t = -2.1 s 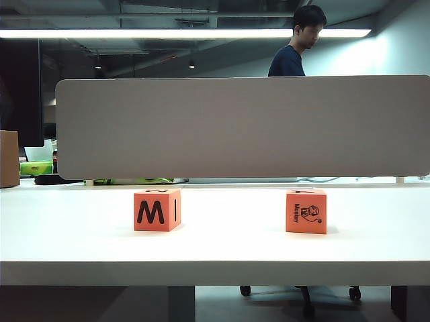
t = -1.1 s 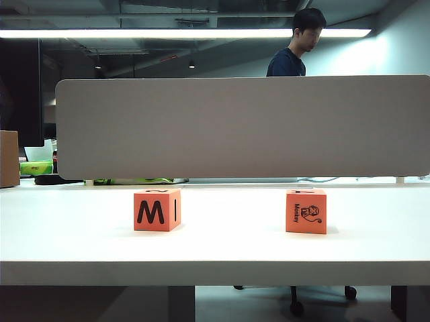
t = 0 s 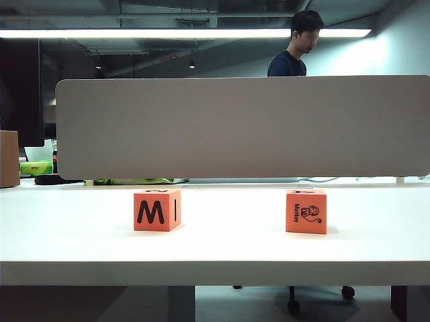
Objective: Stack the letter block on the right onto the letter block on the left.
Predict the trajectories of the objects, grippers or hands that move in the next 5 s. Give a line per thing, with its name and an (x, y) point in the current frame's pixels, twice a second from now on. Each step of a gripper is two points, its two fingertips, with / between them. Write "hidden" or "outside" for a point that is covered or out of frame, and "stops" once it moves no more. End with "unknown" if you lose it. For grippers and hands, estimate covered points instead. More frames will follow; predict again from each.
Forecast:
orange block with monkey picture: (306, 211) (306, 211) (306, 211) (306, 211) (306, 211) (306, 211) (306, 211) (304, 210) (284, 196) (240, 181) (196, 166)
robot's left gripper: outside outside outside outside (14, 25)/(14, 25) (16, 20)/(16, 20) (16, 19)/(16, 19) (16, 19)/(16, 19) (16, 19)/(16, 19) (9, 33)/(9, 33) (2, 41)/(2, 41)
robot's right gripper: outside outside outside (369, 28)/(385, 36) (293, 162)/(340, 160) (274, 156)/(331, 168) (281, 184)/(341, 193) (279, 203)/(338, 213) (270, 183)/(300, 191) (216, 111)/(241, 121) (175, 144)/(201, 152)

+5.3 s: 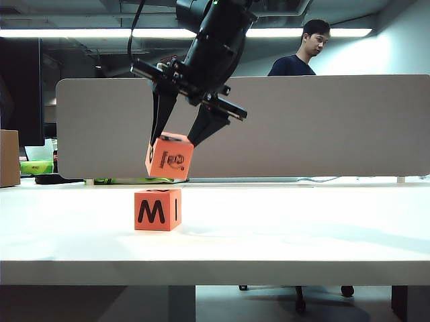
orange block with monkey picture: (169, 156) (162, 169) (159, 173) stops
robot's left gripper: (2, 41)/(2, 41) (2, 41)/(2, 41) (2, 41)/(2, 41) outside outside outside outside outside outside stops
robot's right gripper: (164, 150)/(190, 157) (153, 154)/(190, 164) (143, 124)/(191, 139) (194, 22)/(196, 23) outside outside outside outside (386, 46)/(391, 46) (408, 36)/(412, 36) outside

